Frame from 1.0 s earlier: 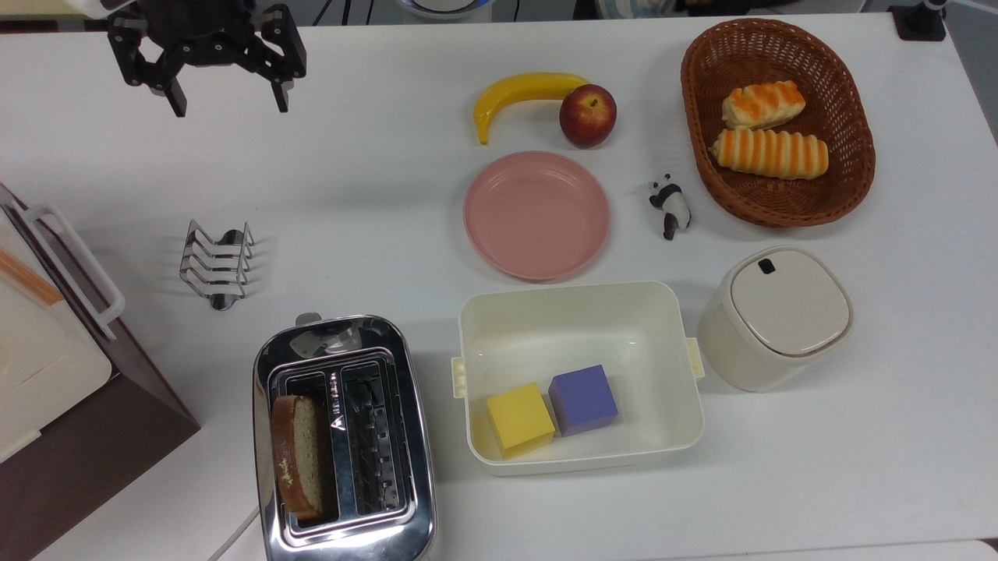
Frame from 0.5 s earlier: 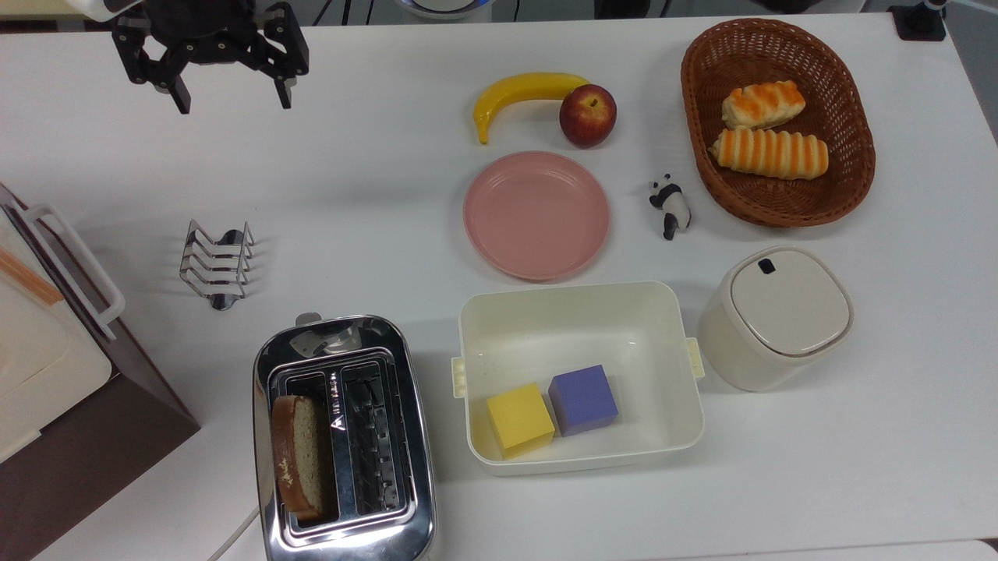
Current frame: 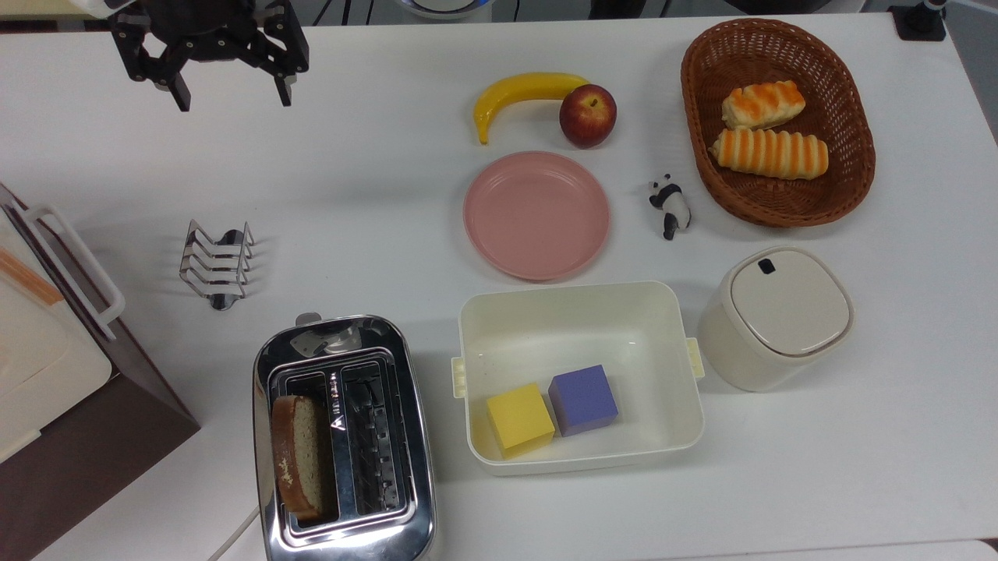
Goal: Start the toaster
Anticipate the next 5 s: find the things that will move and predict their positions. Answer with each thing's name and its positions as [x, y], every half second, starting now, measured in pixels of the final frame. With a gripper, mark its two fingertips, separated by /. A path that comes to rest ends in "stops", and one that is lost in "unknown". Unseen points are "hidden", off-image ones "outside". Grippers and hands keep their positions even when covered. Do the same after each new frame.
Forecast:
gripper: [190, 105]/[283, 101] [196, 108]/[288, 102] [200, 109]/[292, 103] [200, 110]/[292, 103] [219, 115]/[279, 111] [256, 119]/[257, 119] [259, 154]/[260, 154] [260, 233]/[261, 233] [294, 298]/[295, 298] [308, 322]/[308, 322] [314, 336]/[315, 336]

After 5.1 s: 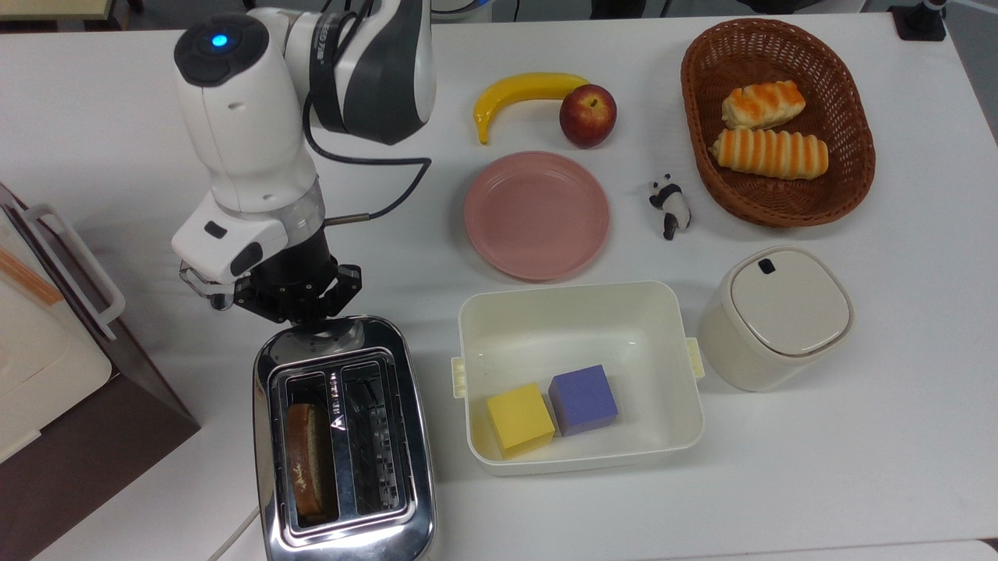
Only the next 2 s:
gripper: [314, 337]/[315, 337] [316, 345]/[317, 345] [277, 303]/[291, 302] [229, 206]/[294, 200] [207, 158]/[298, 150]

